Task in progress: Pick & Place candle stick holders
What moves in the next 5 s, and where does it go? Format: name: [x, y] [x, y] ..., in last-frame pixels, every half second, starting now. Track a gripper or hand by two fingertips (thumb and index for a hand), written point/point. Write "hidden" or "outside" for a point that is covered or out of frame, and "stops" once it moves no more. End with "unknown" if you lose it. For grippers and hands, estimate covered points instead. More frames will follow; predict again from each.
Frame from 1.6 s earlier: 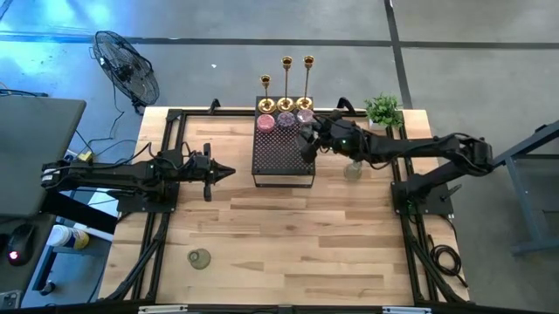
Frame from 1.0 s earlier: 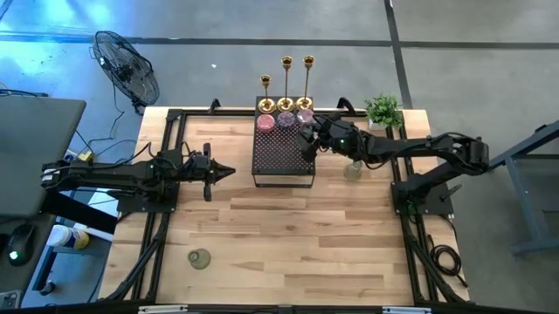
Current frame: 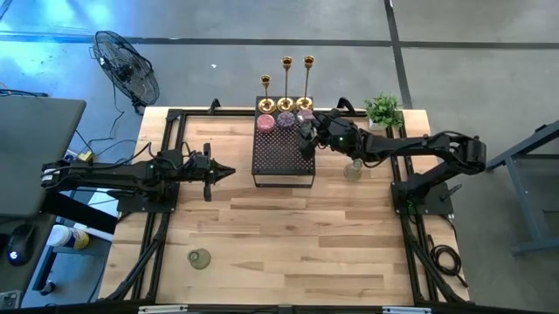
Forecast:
green glass candle holder: [199, 258] [199, 258] [199, 258] [199, 258] [199, 258] [199, 258] [199, 258] [200, 259] [228, 245] [263, 184] [279, 155]
robot's left gripper: [235, 170]/[235, 171] [235, 172]/[235, 172] [235, 189]/[235, 189] [219, 232]/[219, 233] [195, 249]/[196, 267] [193, 244]/[195, 265] [195, 244]/[197, 265] [198, 253]/[197, 264] [225, 235]/[223, 247] [263, 166]/[263, 178] [277, 140]/[278, 150]
robot's right gripper: [297, 128]/[305, 120] [301, 134]/[308, 122] [318, 181]/[318, 180] [323, 191]/[323, 191] stops

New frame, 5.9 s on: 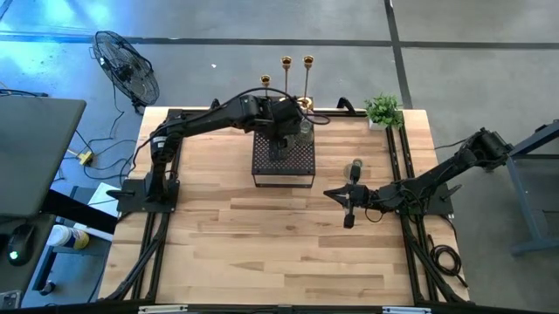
robot's left gripper: [282, 130]/[283, 140] [283, 129]/[284, 142] [283, 124]/[284, 139] [268, 135]/[268, 145] [266, 149]/[266, 149] [274, 150]/[274, 150] [279, 144]/[279, 144] [282, 138]/[282, 139] [281, 134]/[281, 135] [271, 153]/[271, 153] [244, 169]/[244, 170]
robot's right gripper: [323, 192]/[323, 192] [323, 192]/[323, 192] [323, 192]/[323, 192] [323, 193]/[323, 193] [323, 193]/[323, 193] [323, 193]/[323, 192] [323, 193]/[323, 193] [323, 193]/[323, 193] [323, 193]/[323, 193] [323, 193]/[323, 193] [341, 206]/[341, 206]

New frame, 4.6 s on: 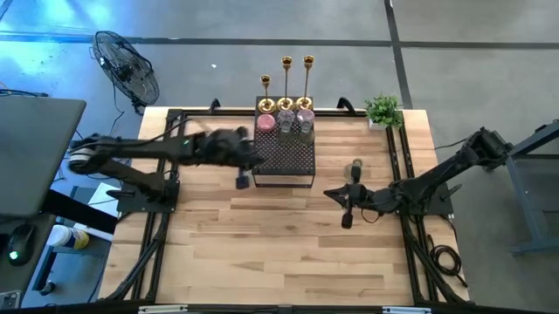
green glass candle holder: [353, 170] [353, 170] [353, 170] [352, 170] [348, 177] [327, 207] [285, 222] [273, 213] [261, 204] stops
robot's left gripper: [266, 159]/[266, 159] [242, 170]/[242, 170] [241, 171]/[241, 171] [241, 171]/[241, 171] [241, 171]/[241, 172] [240, 169]/[240, 170] [239, 169]/[239, 170] [239, 169]/[239, 170] [239, 170]/[239, 170] [239, 181]/[239, 181] [238, 203]/[238, 203]
robot's right gripper: [324, 193]/[324, 193] [347, 205]/[347, 204] [355, 175]/[367, 172] [344, 166]/[356, 161] [348, 163]/[353, 160] [330, 217]/[331, 213] [276, 217]/[278, 212] [260, 202]/[262, 197] [260, 207]/[263, 199] [276, 208]/[280, 197] [301, 213]/[301, 213]

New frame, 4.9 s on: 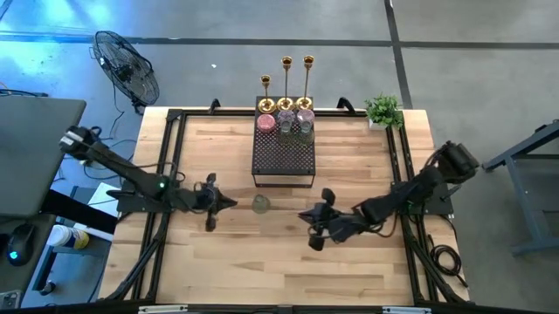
green glass candle holder: [260, 204] [260, 204] [260, 204] [261, 209] [262, 214] [263, 185] [265, 147] [265, 144] [265, 140] stops
robot's left gripper: [237, 203]/[237, 203] [248, 203]/[251, 210] [256, 191]/[265, 206] [264, 192]/[270, 204] [269, 208]/[271, 216] [266, 162]/[270, 169] [268, 136]/[271, 142] [269, 129]/[273, 135] stops

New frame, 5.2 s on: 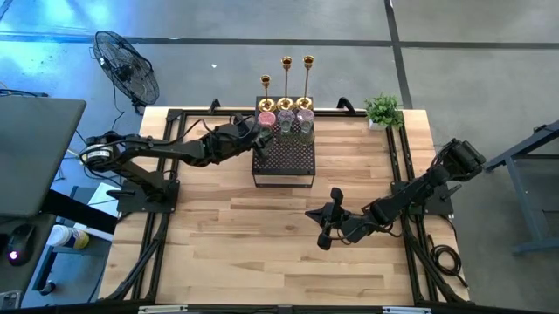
robot's left gripper: [270, 125]/[274, 132] [269, 124]/[275, 132] [267, 121]/[274, 129] [267, 115]/[273, 124] [258, 150]/[258, 152] [237, 162]/[237, 162] [221, 152]/[221, 152] stops
robot's right gripper: [305, 214]/[305, 213] [305, 214]/[305, 214] [305, 214]/[305, 214] [305, 214]/[305, 214] [307, 216]/[307, 216] [326, 186]/[326, 186] [344, 166]/[344, 166] [350, 158]/[350, 158] [353, 152]/[353, 152] stops

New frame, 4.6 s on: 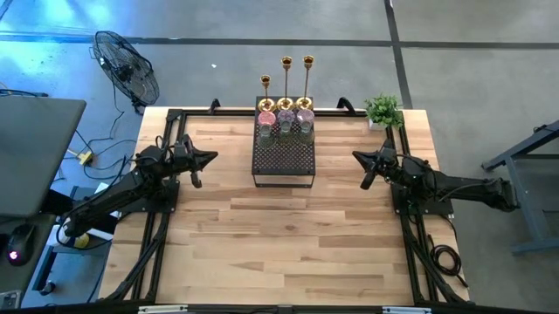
human hand: outside [15, 294]/[1, 283] [26, 262]/[15, 241] [27, 258]/[20, 237] stops

